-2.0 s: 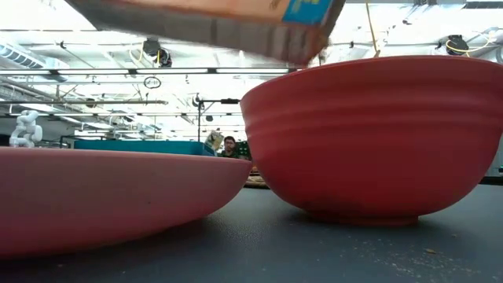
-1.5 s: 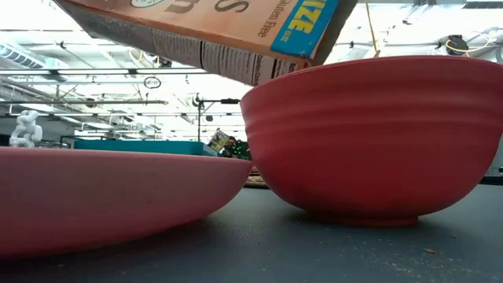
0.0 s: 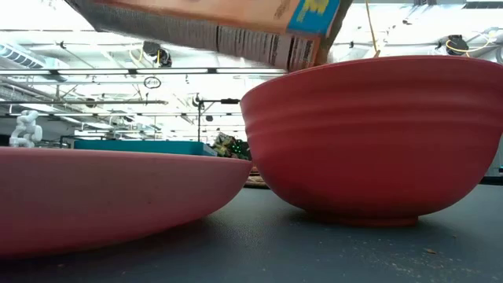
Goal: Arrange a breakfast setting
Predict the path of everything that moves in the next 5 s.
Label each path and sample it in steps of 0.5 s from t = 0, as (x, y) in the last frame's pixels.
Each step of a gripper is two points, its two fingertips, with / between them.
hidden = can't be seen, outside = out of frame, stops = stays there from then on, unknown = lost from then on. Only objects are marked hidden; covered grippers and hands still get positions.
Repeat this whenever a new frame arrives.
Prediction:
robot's left gripper: (134, 5)/outside (133, 4)/outside (134, 5)/outside outside outside outside outside outside outside outside outside

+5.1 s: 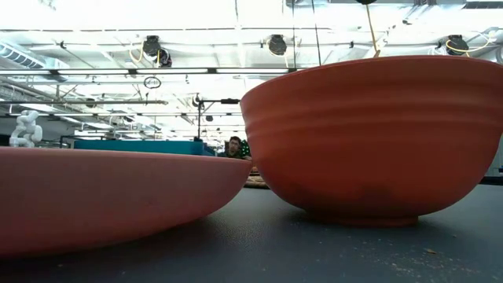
Cheerios Protein cereal box: hidden hidden hidden hidden hidden hidden (304, 6) (347, 20) (358, 50) (373, 73) (391, 91)
robot's left gripper: outside outside outside outside outside outside (202, 9)/outside (202, 9)/outside (200, 14)/outside stops
robot's right gripper: outside outside outside outside outside outside outside (362, 12)/(367, 14) (377, 58)/(382, 58) (397, 83)/(403, 83) (410, 97)/(417, 97)

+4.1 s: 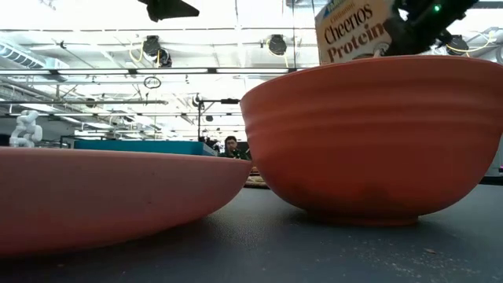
Cheerios Protein cereal box: (360, 57) (376, 77) (395, 94) (399, 103) (403, 110) (402, 112) stops
robot's right gripper: (382, 63)/(387, 63) (402, 87)/(408, 87) (414, 106)/(421, 105) (419, 126)/(426, 125) (418, 132)/(428, 131) (412, 142)/(436, 141) (411, 141)/(437, 140) (414, 145)/(440, 144) (414, 144)/(441, 143) (413, 143)/(439, 142) (407, 140)/(433, 141)

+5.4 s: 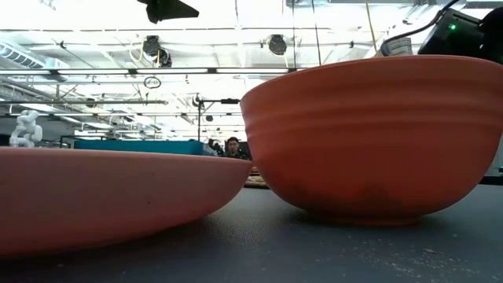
Cheerios Protein cereal box: (398, 112) (398, 112) (395, 113) (382, 116) (379, 117) (398, 114) (398, 113) (401, 113) stops
robot's right gripper: (406, 140)/(430, 139) (405, 140)/(430, 138) (400, 137)/(425, 136) (394, 133)/(419, 132) (394, 130)/(421, 130) (393, 123)/(424, 126) (387, 109)/(416, 116) (382, 81)/(410, 88) (381, 48)/(407, 56) (391, 21)/(418, 31) outside/(405, 11)

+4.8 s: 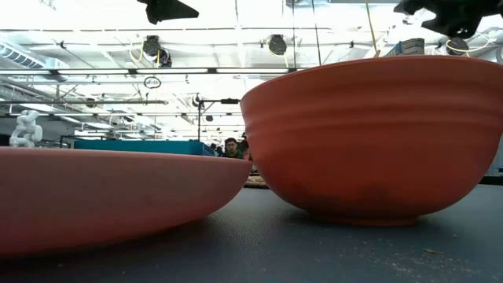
robot's right gripper: (392, 10)/(417, 24) outside outside outside outside outside outside outside outside/(430, 35) outside/(440, 97) (414, 76)/(434, 139)

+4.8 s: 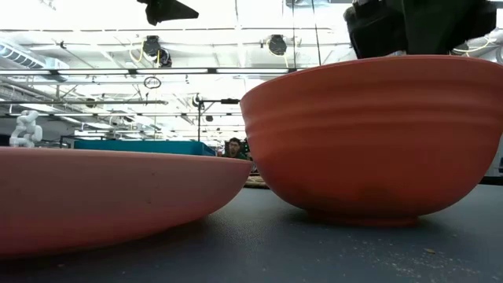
red ribbed bowl: (373, 137) (373, 137) (373, 137) (373, 137) (373, 137) (373, 137) (397, 128) (408, 84) (385, 12) hidden (318, 1)
robot's right gripper: (428, 57)/(444, 131) (404, 84)/(428, 143) (402, 88)/(430, 145) (410, 102)/(439, 163) (409, 114)/(439, 172) (417, 128)/(434, 162) (422, 140)/(429, 152) (426, 146)/(426, 147) (413, 51)/(414, 52) outside outside

